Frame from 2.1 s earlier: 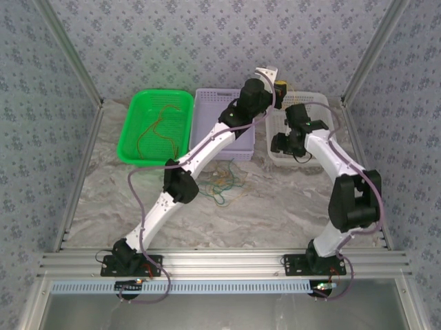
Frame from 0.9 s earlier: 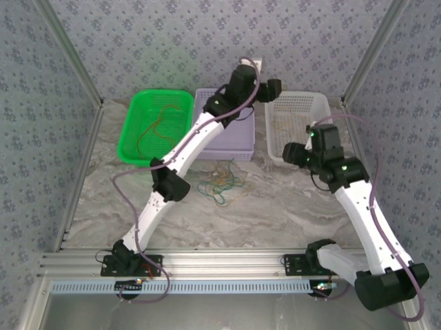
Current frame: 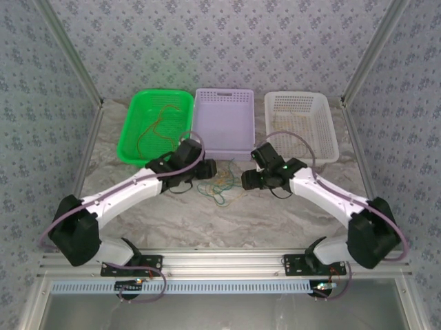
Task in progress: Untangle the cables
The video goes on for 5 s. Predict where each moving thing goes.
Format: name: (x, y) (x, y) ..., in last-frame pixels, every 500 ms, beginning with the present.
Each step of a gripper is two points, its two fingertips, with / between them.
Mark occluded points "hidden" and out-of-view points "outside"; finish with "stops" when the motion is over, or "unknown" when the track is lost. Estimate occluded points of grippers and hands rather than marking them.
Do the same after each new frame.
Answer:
yellow cable: (228, 184) (228, 184) (228, 184) (233, 180) (252, 170) (253, 169) (257, 163) (255, 159) (250, 163) (245, 150) (247, 133)
yellow cable: (222, 177) (222, 177) (222, 177) (222, 177) (212, 173) stops
green cable: (228, 181) (228, 181) (228, 181) (226, 178) (194, 177) stops
green cable: (216, 192) (216, 192) (216, 192) (203, 188) (178, 189) (176, 191) stops
robot's left gripper: (197, 169)/(212, 167) (193, 190)/(209, 192) (196, 190)/(204, 191) (177, 184)/(178, 184) (158, 188)/(158, 188) (158, 189)/(173, 186) (187, 155)/(201, 153) (224, 153)/(239, 157) (234, 147)/(243, 150) (211, 120)/(211, 120) (201, 78)/(202, 78)
robot's right gripper: (247, 181)/(263, 180) (240, 187)/(255, 182) (243, 184)/(246, 182) (273, 166)/(273, 166) (297, 142)/(298, 142) (294, 138)/(294, 138) (283, 134)/(283, 134) (273, 137)/(274, 137) (267, 141)/(267, 141) (268, 146)/(268, 145) (243, 164)/(243, 164)

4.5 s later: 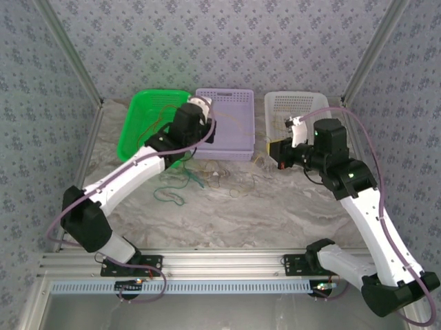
yellow cable: (245, 150) (247, 133) (250, 117) (270, 94) (288, 87) (293, 105) (298, 122) (298, 134) (296, 137) stops
robot's left gripper: (211, 121)/(212, 121) (201, 78)/(202, 78) (213, 63)/(213, 63) (236, 29)/(236, 29) (240, 62)/(265, 65) (218, 81)/(243, 83) (204, 74)/(227, 72) (196, 69)/(218, 65) (179, 67)/(201, 62) (149, 119)/(174, 116) (158, 192)/(172, 187)
robot's right gripper: (268, 145)/(268, 145) (244, 164)/(244, 164) (257, 141)/(257, 141) (291, 93)/(291, 92) (323, 45)/(324, 46) (319, 66)/(319, 66) (315, 104)/(315, 105) (315, 138)/(322, 142) (301, 118)/(319, 125) (268, 131)/(286, 131) (220, 177)/(234, 173)

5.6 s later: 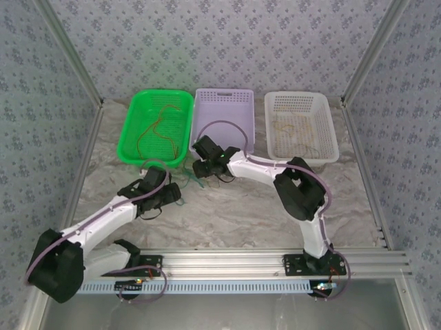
yellow cable: (211, 173) (215, 173) (236, 176) (254, 177) (264, 178) (270, 179) (273, 179) (276, 179) (273, 176) (268, 169) (260, 160)
green cable: (192, 177) (195, 179) (204, 184) (208, 187) stops
robot's left gripper: (158, 198)/(175, 192) (158, 197)/(170, 192) (157, 196)/(161, 194) (157, 192)/(169, 186) (200, 174)/(213, 173) (251, 178)/(262, 179) (264, 179)/(274, 179) (265, 180)/(271, 179) (252, 170)/(252, 170) (232, 145)/(232, 145) (171, 169)/(171, 168)
robot's right gripper: (199, 169)/(208, 166) (213, 166)/(213, 166) (259, 138)/(259, 138) (282, 136)/(282, 136) (299, 172)/(299, 172) (302, 179)/(303, 179) (304, 182)/(304, 182) (304, 184)/(304, 184) (305, 185)/(306, 185) (311, 169)/(311, 170) (332, 131)/(332, 131)

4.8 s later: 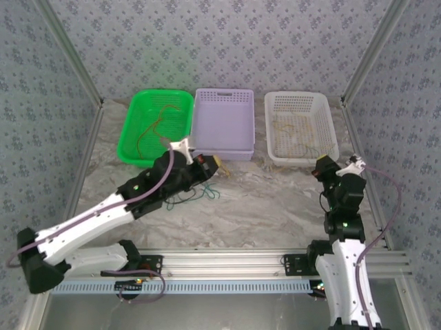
white basket: (300, 129) (300, 129) (300, 129) (300, 129) (300, 129) (300, 129) (300, 129) (299, 129) (295, 130) (292, 131) (290, 131)
yellow cable: (289, 133) (289, 133) (289, 133) (289, 133) (289, 133) (289, 133) (289, 133) (288, 134) (284, 134) (281, 135) (280, 135)
yellow cable: (296, 137) (296, 137) (296, 137) (296, 137) (296, 137) (296, 137) (296, 137) (294, 137) (291, 139) (287, 140) (285, 140)
yellow cable: (265, 165) (253, 155) (266, 139) (281, 122) (289, 112) (298, 103) (310, 93) (312, 96) (306, 108) (299, 121) (295, 127)
robot's left gripper: (217, 160)/(218, 160) (160, 175)/(160, 174) (178, 166)/(178, 165) (185, 200)/(186, 200) (205, 216)/(205, 216) (225, 206)/(225, 207) (269, 159)/(269, 159) (286, 139)/(287, 139) (284, 144)/(287, 145) (272, 147)/(284, 151) (271, 131)/(286, 134)
robot's right gripper: (323, 155)/(323, 155) (333, 121)/(333, 121) (338, 102)/(338, 103) (347, 62)/(348, 62) (356, 33)/(356, 33) (358, 28)/(358, 28) (348, 31)/(349, 31) (341, 43)/(342, 43) (326, 71)/(326, 71) (314, 92)/(320, 96) (316, 102)/(323, 107)

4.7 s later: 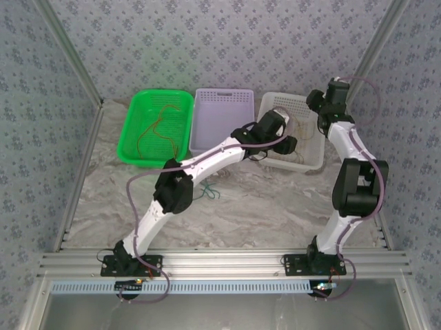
green cable: (208, 188) (208, 188) (208, 188) (208, 188) (213, 187) (226, 182) (230, 174) (222, 171) (216, 170) (210, 170) (193, 165)
robot's left gripper: (278, 139)/(292, 143) (217, 122)/(233, 121) (154, 195)/(166, 190) (157, 199)/(172, 191) (167, 195)/(178, 190) (165, 194)/(172, 191) (184, 165)/(196, 162) (208, 174)/(218, 175) (213, 175)/(214, 175) (195, 165)/(195, 165) (170, 122)/(171, 122)
robot's right gripper: (313, 95)/(320, 99) (286, 133)/(296, 137) (219, 186)/(231, 183) (210, 195)/(220, 189) (213, 192)/(215, 191) (235, 182)/(236, 182) (233, 180)/(233, 180) (224, 183)/(225, 183) (223, 184)/(223, 184) (223, 184)/(224, 184) (208, 199)/(208, 199)

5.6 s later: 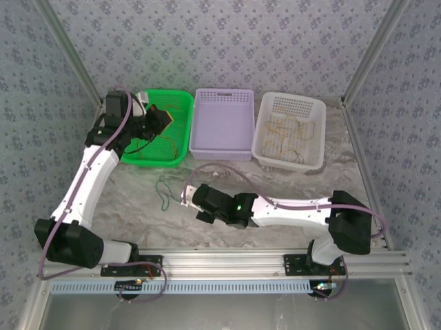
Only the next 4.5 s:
green cable: (188, 164) (197, 150) (220, 124) (229, 117) (230, 123) stops
robot's left gripper: (170, 118)/(170, 118) (165, 107)/(168, 104) (149, 106)/(160, 94) (172, 172)/(187, 167) (173, 181)/(188, 176) (166, 183)/(182, 178) (155, 202)/(166, 196) (156, 199)/(166, 194) (156, 203)/(166, 200) (157, 204)/(167, 201)
robot's right gripper: (199, 202)/(200, 202) (210, 188)/(211, 187) (226, 167)/(226, 167) (232, 143)/(233, 143) (237, 142)/(238, 141) (236, 140)/(243, 135) (202, 188)/(212, 187) (200, 182)/(211, 186) (201, 179)/(209, 185) (205, 179)/(211, 184)

